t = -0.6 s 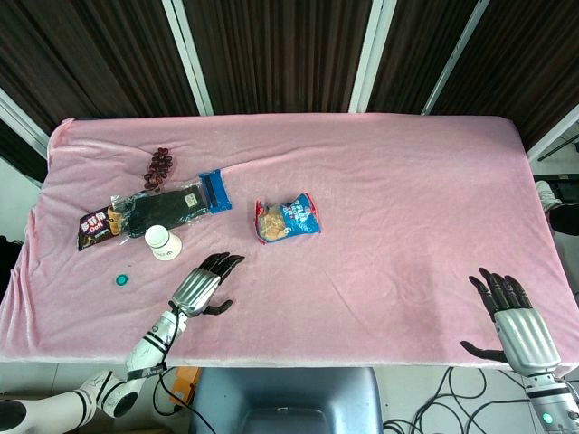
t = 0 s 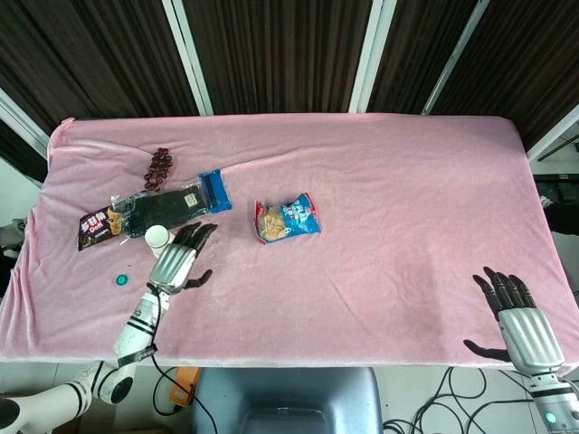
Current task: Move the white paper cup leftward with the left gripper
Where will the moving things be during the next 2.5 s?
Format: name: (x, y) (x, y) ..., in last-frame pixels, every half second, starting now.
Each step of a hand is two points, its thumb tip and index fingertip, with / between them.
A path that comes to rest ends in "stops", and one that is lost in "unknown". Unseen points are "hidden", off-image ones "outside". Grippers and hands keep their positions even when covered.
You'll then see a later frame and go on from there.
white paper cup: (163, 242) (163, 242) (165, 245) (159, 243) (116, 271) (118, 276)
left robot hand: (211, 270)/(217, 226) (161, 249)/(156, 216) (162, 256)/(157, 223) (157, 254)/(150, 222) (115, 281)/(114, 252) (116, 288)/(112, 244)

